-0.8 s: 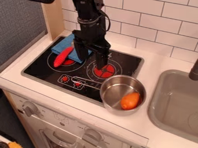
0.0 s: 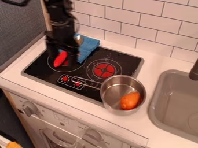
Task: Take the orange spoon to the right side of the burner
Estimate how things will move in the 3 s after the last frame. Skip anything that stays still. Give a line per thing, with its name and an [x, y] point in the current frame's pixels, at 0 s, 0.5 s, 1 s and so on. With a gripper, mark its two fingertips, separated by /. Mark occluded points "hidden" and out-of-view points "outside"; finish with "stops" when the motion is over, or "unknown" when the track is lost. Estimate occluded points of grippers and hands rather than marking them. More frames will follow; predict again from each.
spoon with red-orange handle: [68, 51] [68, 51] [68, 51] [79, 52] [96, 53] [114, 55] [124, 56]
black robot gripper: [54, 60]/[71, 68] [47, 64]/[66, 69] [53, 62]/[68, 67] [67, 61]/[79, 65] [85, 63]/[97, 67] [103, 65]/[114, 69] [114, 67]/[125, 71]

